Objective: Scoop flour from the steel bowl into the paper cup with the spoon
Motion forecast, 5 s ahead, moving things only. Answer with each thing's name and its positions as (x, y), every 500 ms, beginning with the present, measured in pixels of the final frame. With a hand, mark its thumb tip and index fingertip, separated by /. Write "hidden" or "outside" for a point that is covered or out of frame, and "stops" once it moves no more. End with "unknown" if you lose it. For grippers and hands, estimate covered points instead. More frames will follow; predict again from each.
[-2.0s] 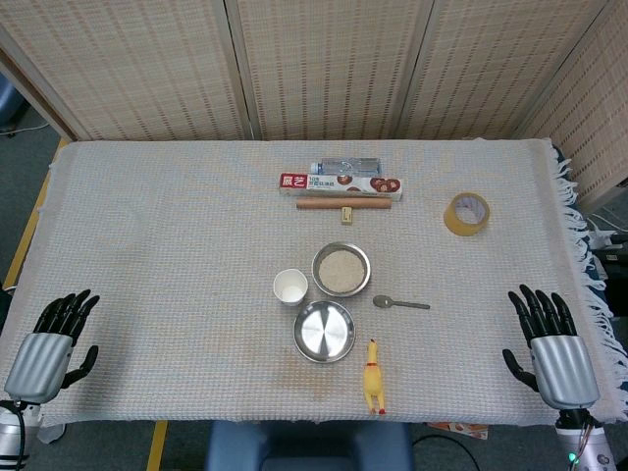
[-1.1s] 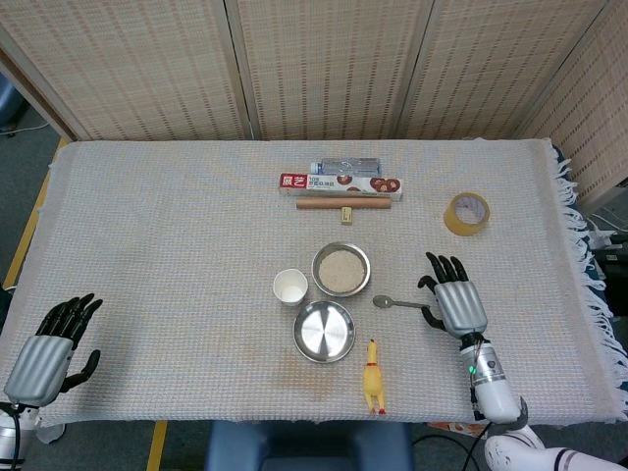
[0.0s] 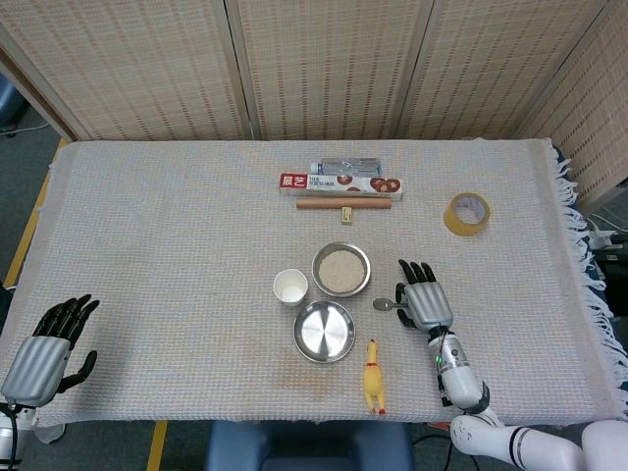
metal spoon: (400, 305) (401, 307) (401, 305) (400, 304) (402, 302) (406, 299) (410, 271) (390, 255) (376, 259) (370, 263) (364, 265)
right robot hand: (399, 310)/(398, 301) (399, 309)/(399, 303) (399, 308)/(399, 302) (399, 307)/(399, 301) (401, 305)/(401, 299) (405, 302)/(405, 296) (410, 275)/(409, 268) (386, 259)/(381, 251) (372, 263)/(366, 254) (365, 267)/(359, 257) (362, 270)/(357, 260)

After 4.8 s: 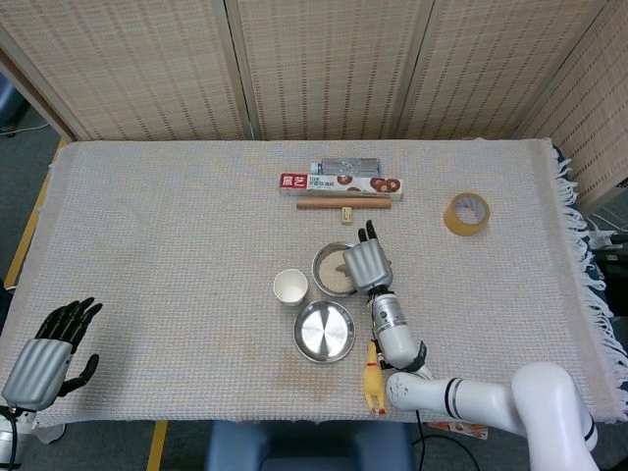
metal spoon: (363, 265) (366, 266) (369, 266) (371, 268) (350, 266) (325, 268) (313, 270) (308, 273) (310, 275) (319, 287) (333, 329)
right robot hand: (360, 269)/(354, 259) (364, 270)/(361, 261) (369, 271)/(368, 262) (370, 272)/(369, 264) (351, 270)/(350, 262) (327, 272)/(325, 265) (313, 275)/(306, 267) (309, 276)/(302, 268) (307, 280)/(300, 272) (312, 293)/(304, 286) (336, 333)/(330, 324)

